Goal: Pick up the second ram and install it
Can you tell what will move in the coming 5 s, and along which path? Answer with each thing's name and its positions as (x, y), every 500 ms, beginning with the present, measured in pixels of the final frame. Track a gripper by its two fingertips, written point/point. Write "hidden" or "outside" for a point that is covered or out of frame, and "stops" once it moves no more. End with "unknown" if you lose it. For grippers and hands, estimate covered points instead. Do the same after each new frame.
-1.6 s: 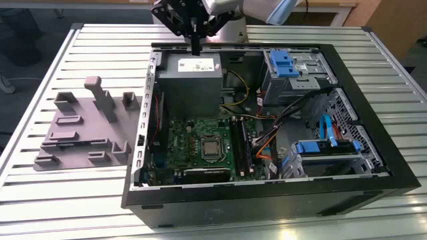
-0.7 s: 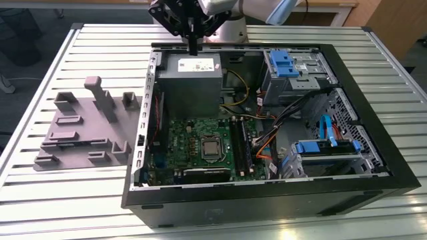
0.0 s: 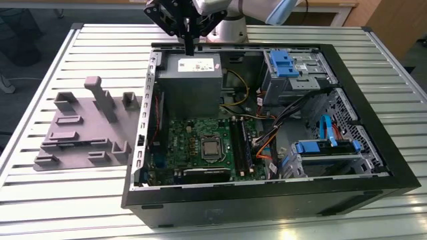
gripper: (189, 54)/(189, 54) (187, 54)/(187, 54) (185, 54)/(185, 54) (183, 54)/(183, 54) (181, 54)/(181, 54) (180, 54)/(180, 54) (176, 54)/(176, 54) (170, 54)/(170, 54) (162, 54)/(162, 54) (151, 54)/(150, 54) (139, 55)/(139, 55)

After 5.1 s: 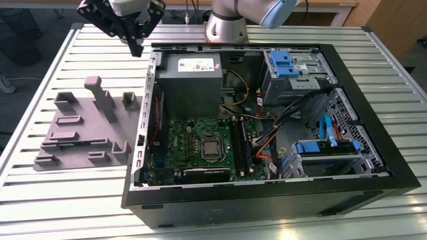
gripper: (137, 55)/(137, 55) (129, 56)/(129, 56) (123, 56)/(123, 56) (123, 56)/(123, 56) (121, 56)/(121, 56) (116, 56)/(115, 56) (111, 56)/(111, 56) (105, 56)/(105, 56) (99, 56)/(98, 56) (92, 57)/(91, 57) (86, 57)/(86, 57)

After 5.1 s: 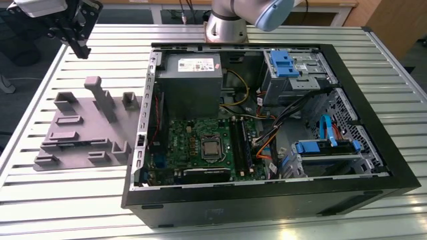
gripper: (85, 57)/(85, 57) (79, 57)/(79, 57) (77, 58)/(77, 58) (76, 59)/(75, 59) (74, 60)/(74, 60) (64, 61)/(64, 61) (58, 64)/(58, 64) (53, 68)/(53, 68) (40, 71)/(40, 71) (29, 73)/(29, 73) (29, 73)/(28, 73)

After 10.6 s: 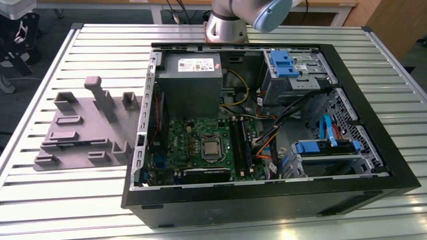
gripper: (27, 74)/(26, 74) (26, 74)/(26, 74) (26, 74)/(26, 75) (26, 75)/(26, 75) (26, 75)/(26, 75) (26, 75)/(26, 76) (26, 76)/(26, 76) (28, 76)/(27, 77) (30, 77)/(28, 78) (34, 73)/(26, 84) (35, 73)/(24, 88)

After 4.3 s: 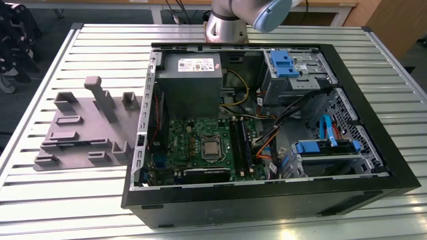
gripper: (32, 75)/(27, 81) (34, 73)/(25, 86) (35, 75)/(25, 90) (36, 79)/(26, 94) (37, 83)/(28, 99) (39, 86)/(30, 102) (40, 91)/(31, 107) (41, 95)/(33, 111) (43, 98)/(36, 114) (46, 101)/(38, 116) (47, 105)/(40, 121)

